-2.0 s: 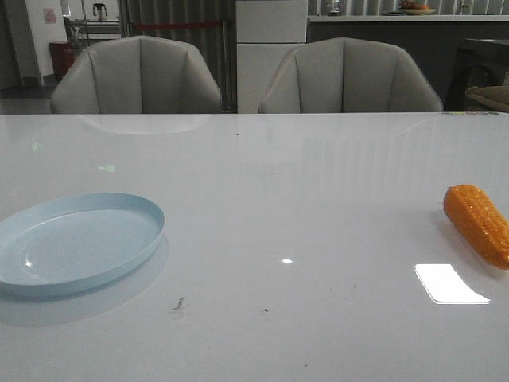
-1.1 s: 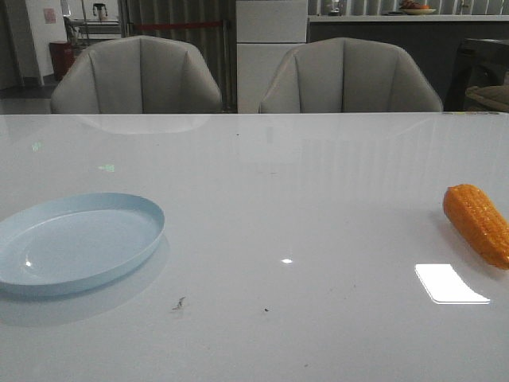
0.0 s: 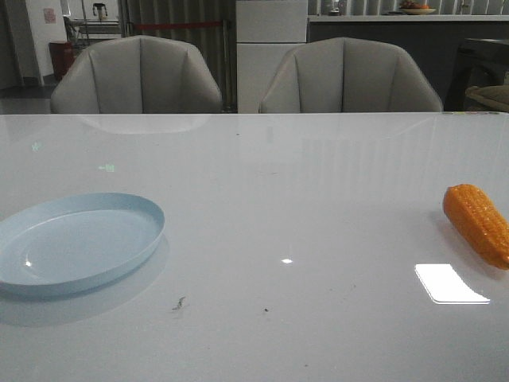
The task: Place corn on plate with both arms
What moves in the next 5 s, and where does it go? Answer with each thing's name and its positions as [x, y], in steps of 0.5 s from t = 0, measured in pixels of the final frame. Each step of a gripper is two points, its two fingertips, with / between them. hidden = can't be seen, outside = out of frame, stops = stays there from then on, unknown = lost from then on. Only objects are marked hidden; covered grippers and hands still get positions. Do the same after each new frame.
light blue plate: [73, 243] [73, 243] [73, 243] [73, 243] [73, 243] [73, 243] [73, 243] [73, 243] [74, 242] [76, 240] [113, 165]
robot's left gripper: outside outside outside outside outside outside outside/[5, 192] outside/[13, 232] outside/[18, 250] outside/[7, 249] [23, 166]/[33, 165]

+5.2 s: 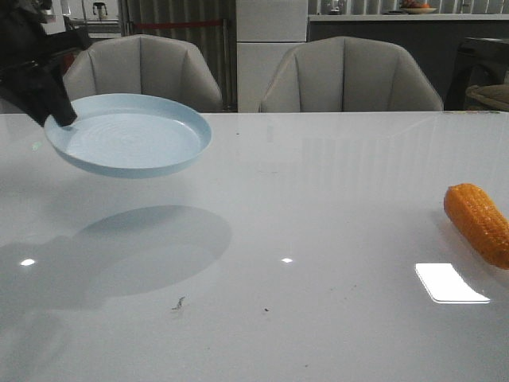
light blue plate: [128, 135] [174, 166] [220, 198] [256, 225] [255, 232] stops
robot's left gripper: [52, 137]/[61, 134] [149, 133]/[158, 131] [187, 187]/[195, 186] [184, 206]/[203, 205] [157, 190]/[189, 191] outside outside outside outside stops
robot's right gripper: outside outside outside outside outside outside outside outside [447, 148]/[489, 152] [454, 204]/[496, 206] [446, 217]/[489, 219]

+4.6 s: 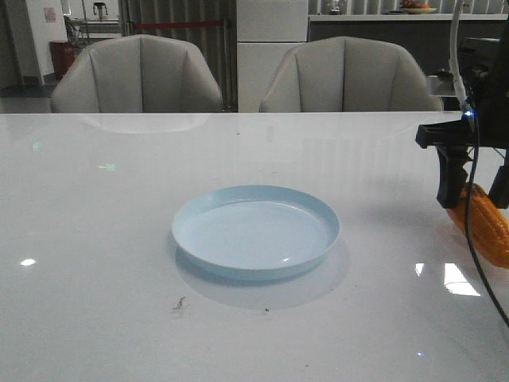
orange corn cob: [480, 226] [480, 224] [485, 221] [463, 166] [321, 102] [303, 139] [286, 176] [270, 213] stops
robot's right gripper: [450, 211]/[493, 213] [445, 218]/[488, 221] [443, 229]/[484, 232] [409, 170]/[445, 170] [267, 116]/[303, 113] [218, 215]/[254, 205] [209, 213]/[255, 201] [236, 15]/[288, 18] outside outside outside

